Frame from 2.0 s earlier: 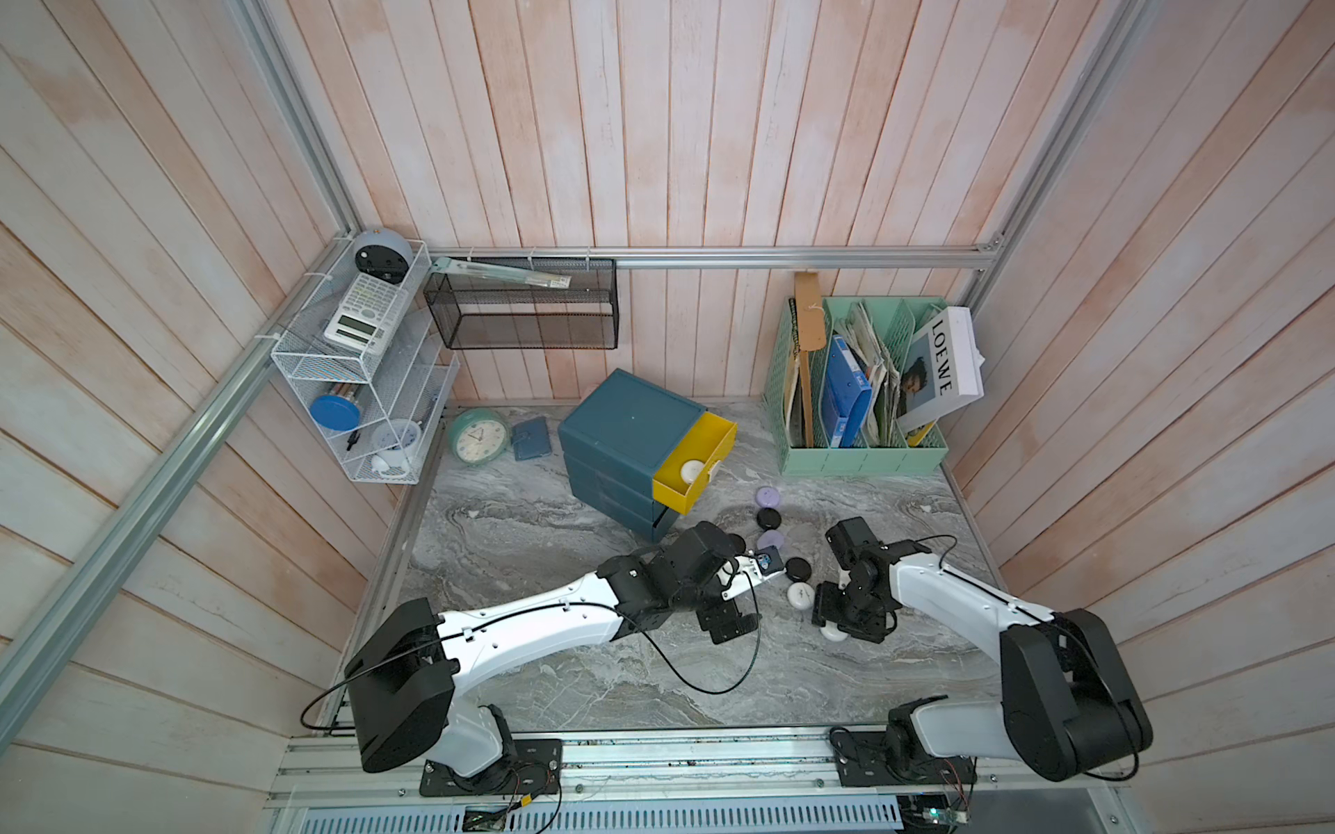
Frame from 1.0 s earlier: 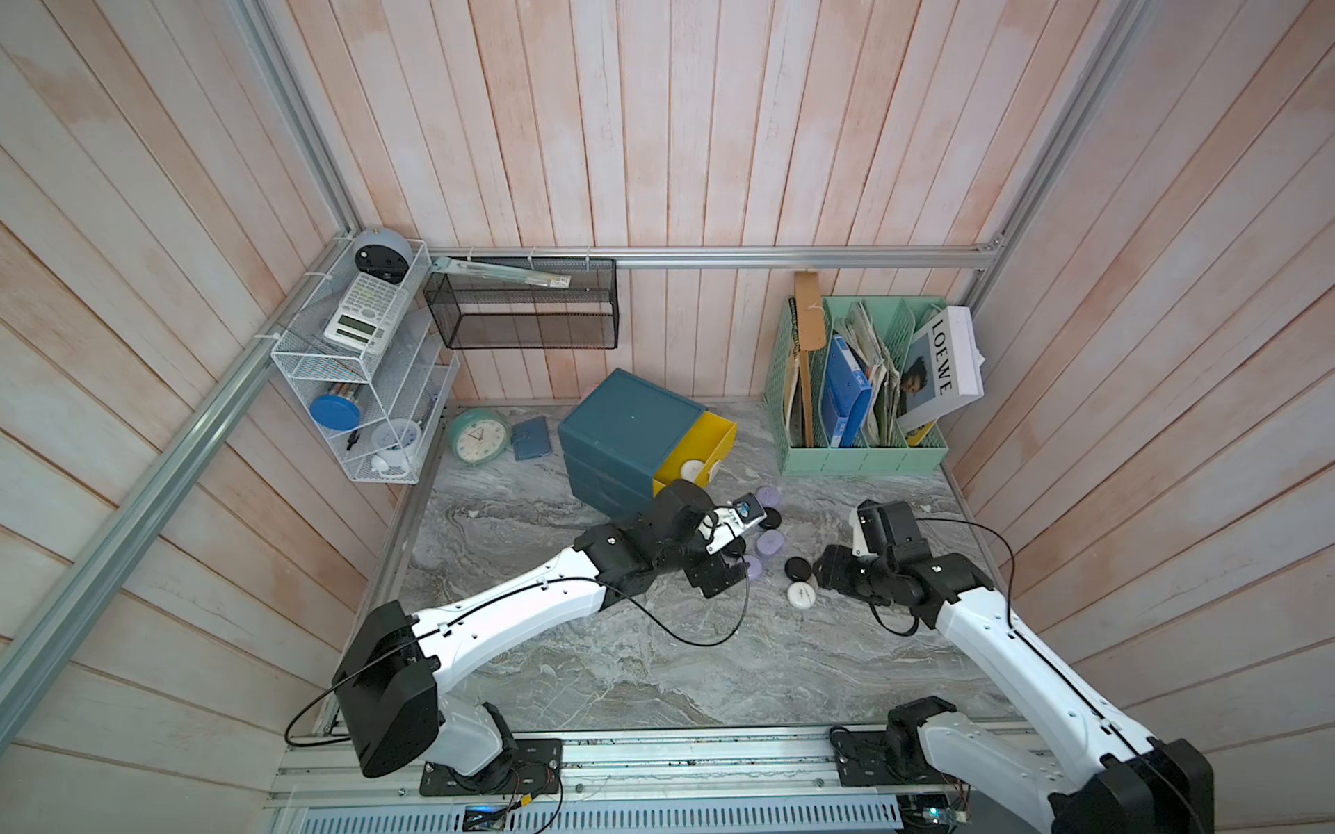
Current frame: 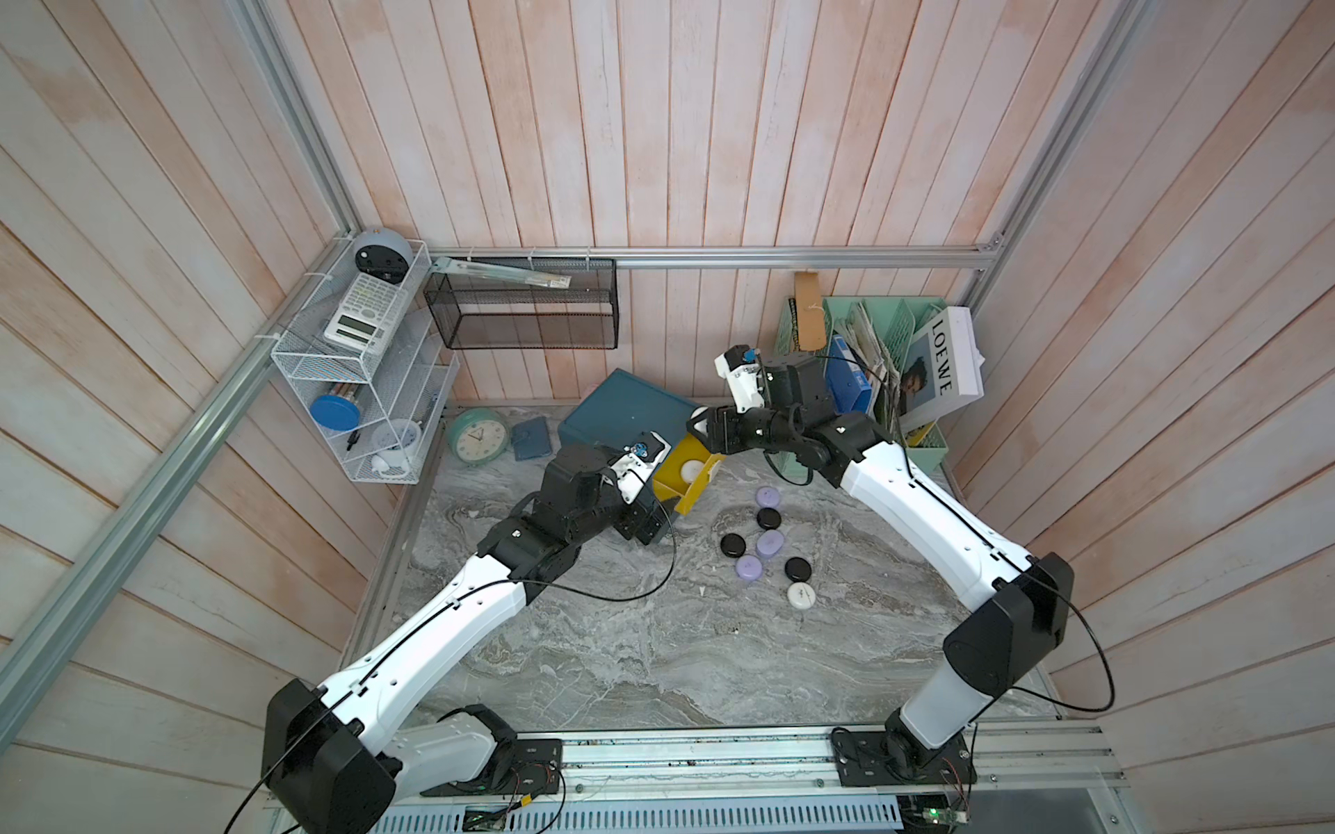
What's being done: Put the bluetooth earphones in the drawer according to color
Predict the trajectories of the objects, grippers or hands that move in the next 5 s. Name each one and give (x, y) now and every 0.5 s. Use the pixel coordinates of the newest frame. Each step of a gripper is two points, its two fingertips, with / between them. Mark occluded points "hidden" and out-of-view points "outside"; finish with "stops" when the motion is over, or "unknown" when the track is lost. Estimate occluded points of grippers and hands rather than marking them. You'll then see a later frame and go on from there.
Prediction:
white round earphone case: (699, 427) (686, 444) (686, 465) hidden (693, 471) stops
robot's left gripper: (634, 458)/(677, 500) (632, 460)/(674, 503) (639, 463)/(679, 508) (657, 478)/(694, 526) (696, 510)/(726, 563) (724, 546)/(748, 603) (744, 575)/(762, 636) (740, 578)/(759, 637) (736, 574)/(756, 632) (730, 568)/(751, 626) (727, 567)/(747, 624)
robot's right gripper: (688, 425)/(712, 421) (678, 444)/(701, 439) (676, 447)/(704, 441) (688, 450)/(718, 443) (742, 471)/(774, 467) (778, 529)/(813, 527) (791, 581)/(827, 581) (790, 594)/(825, 595) stops

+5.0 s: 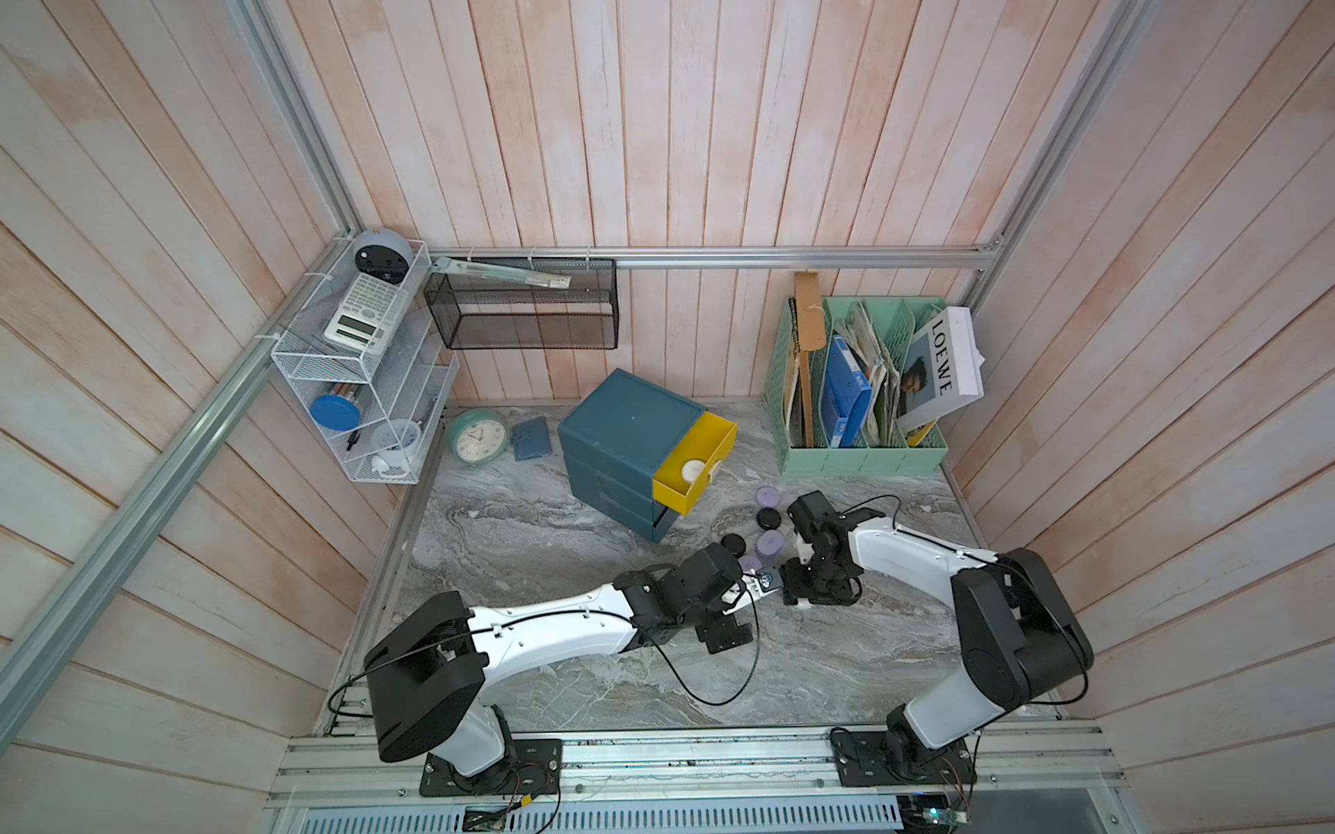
white round earphone case: (801, 596) (801, 596) hidden hidden hidden (696, 440) (687, 450) (685, 464) stops
robot's left gripper: (727, 567)/(747, 624) (725, 565)/(745, 622) (702, 523)/(733, 574) (665, 481)/(705, 524) (631, 451)/(678, 489) (619, 447)/(668, 482) (614, 445)/(662, 479) (613, 445)/(662, 479) (613, 444)/(662, 478) (620, 449)/(659, 472) (640, 463)/(641, 463)
robot's right gripper: (786, 601)/(821, 602) (789, 595)/(817, 595) (793, 556)/(822, 557) (770, 470)/(798, 471) (719, 441)/(744, 438) (684, 440)/(707, 436) (677, 441)/(699, 438) (672, 442)/(700, 438) (677, 444)/(705, 440) (705, 470)/(723, 467) (717, 475)/(718, 475)

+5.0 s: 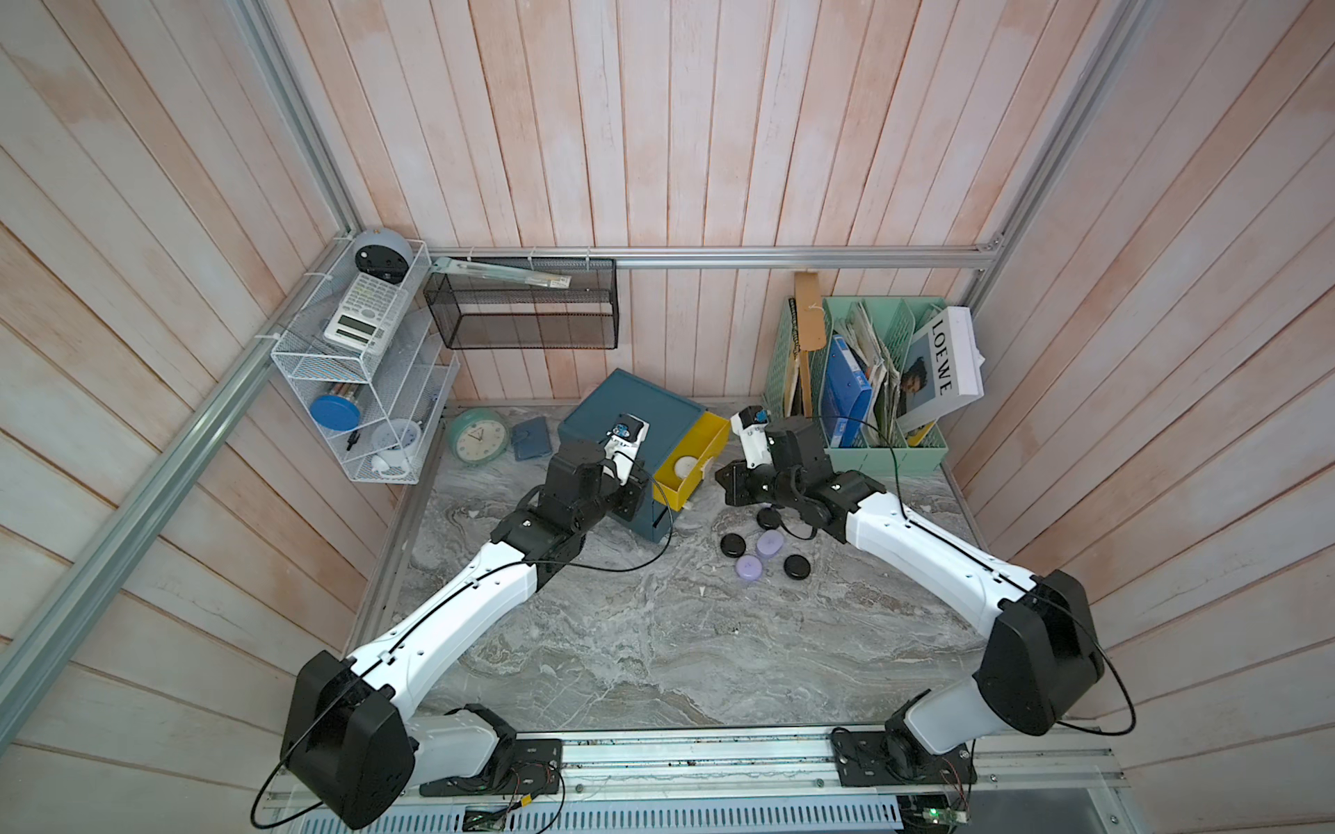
robot's right gripper: (717, 475)/(718, 475) (708, 471)/(709, 470) (689, 456)/(691, 456) (680, 448)/(681, 448) (698, 470)/(703, 472) (685, 473)/(695, 480) (678, 470)/(686, 477) (680, 473)/(681, 474) (691, 481)/(692, 482) (706, 489)/(708, 490) (718, 497)/(720, 499)

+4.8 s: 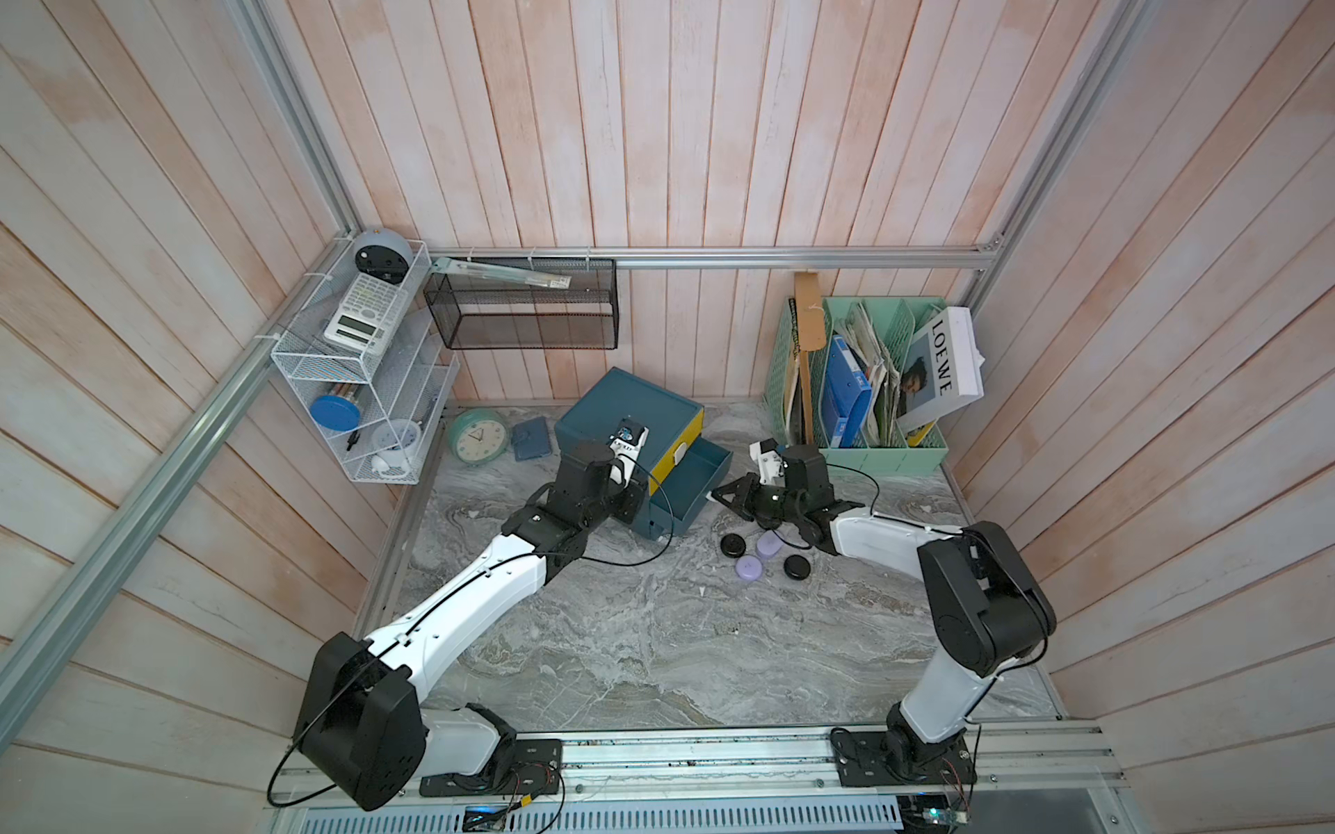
robot's left gripper: (635, 470)/(635, 470) (635, 470)/(635, 470) (635, 454)/(648, 461) (654, 470)/(692, 506) (683, 488)/(718, 529) (689, 494)/(723, 537) (687, 493)/(725, 539) (688, 500)/(725, 545) (682, 501)/(719, 547) (680, 501)/(716, 547) (653, 479)/(693, 521)
robot's right gripper: (713, 494)/(715, 495) (718, 498)/(720, 499) (726, 508)/(743, 516) (745, 503)/(774, 509) (755, 504)/(788, 506) (756, 502)/(789, 504) (754, 497)/(786, 497) (756, 505)/(786, 505) (756, 503)/(783, 503) (762, 506)/(786, 506) (768, 468)/(794, 468)

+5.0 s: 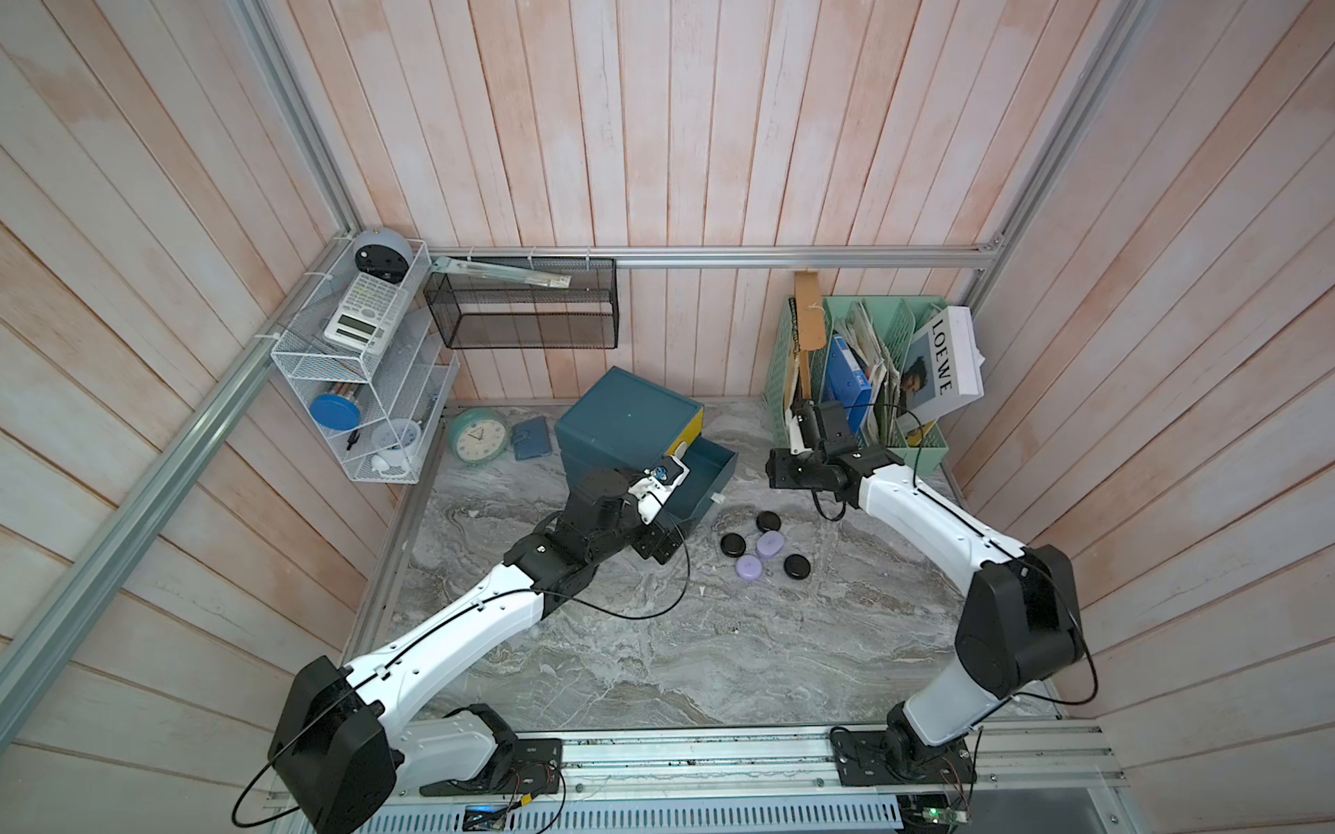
robot's left gripper: (653, 479)/(693, 521) (635, 467)/(679, 508) (626, 462)/(671, 501) (626, 462)/(671, 502) (627, 462)/(672, 502) (642, 469)/(685, 512) (670, 488)/(708, 536) (682, 500)/(718, 549) stops
robot's right gripper: (768, 468)/(794, 468) (720, 455)/(745, 453) (689, 462)/(712, 459) (683, 467)/(708, 464) (683, 469)/(711, 465) (730, 464)/(760, 462) (760, 514)/(795, 512) (759, 543)/(795, 541) (755, 552)/(791, 551) stops

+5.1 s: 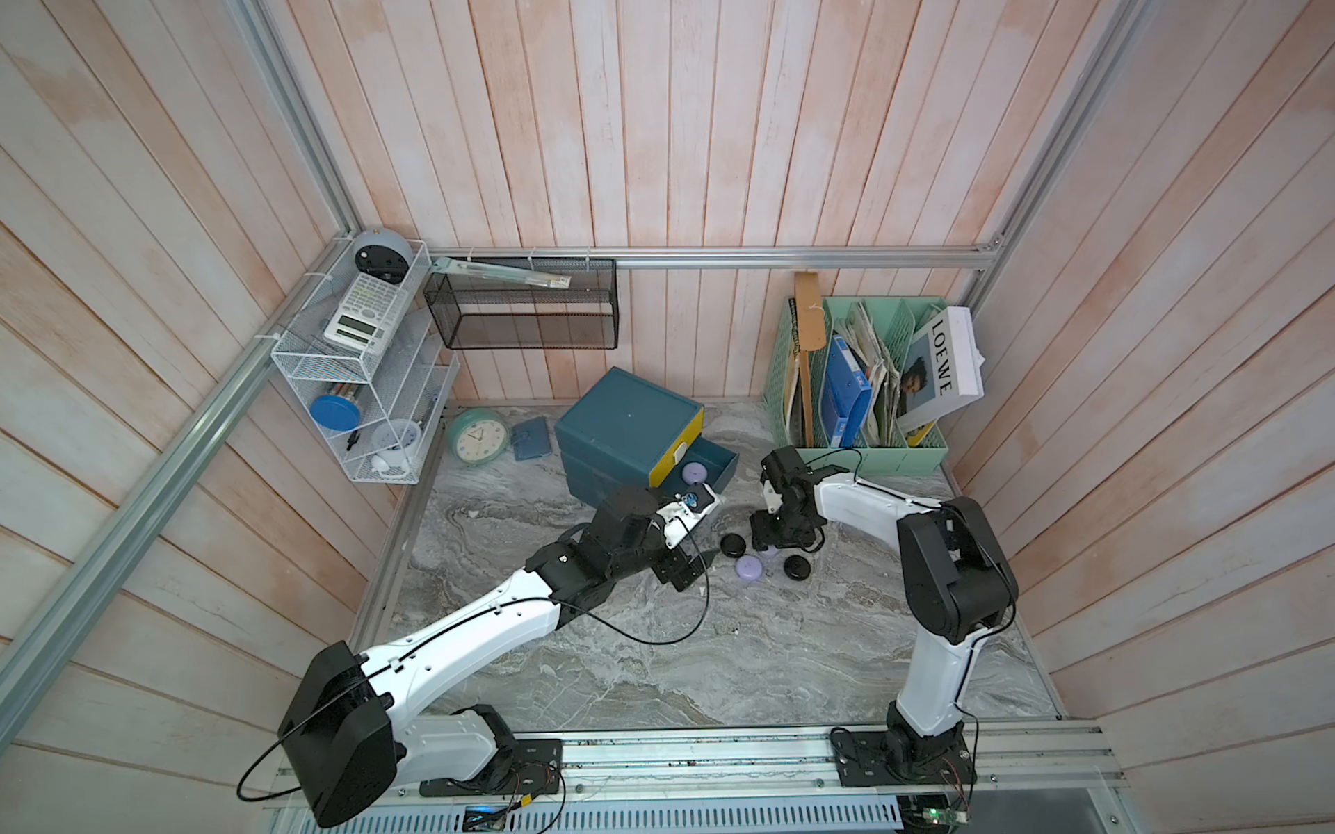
purple round earphone case: (770, 542) hidden hidden hidden hidden hidden (690, 496) stops
robot's left gripper: (681, 503)/(717, 552) (673, 498)/(711, 543) (651, 479)/(693, 519) (638, 470)/(683, 509) (630, 464)/(675, 502) (630, 464)/(675, 502) (630, 464)/(675, 502) (630, 464)/(676, 502) (651, 478)/(691, 522) (684, 508)/(716, 561) (701, 532)/(725, 590)
robot's right gripper: (755, 546)/(783, 544) (757, 530)/(785, 528) (734, 465)/(762, 464) (693, 475)/(720, 473) (679, 478)/(704, 476) (676, 481)/(702, 479) (675, 481)/(703, 479) (684, 479)/(713, 475) (721, 499)/(753, 492) (739, 541)/(772, 535) (741, 573)/(774, 568)

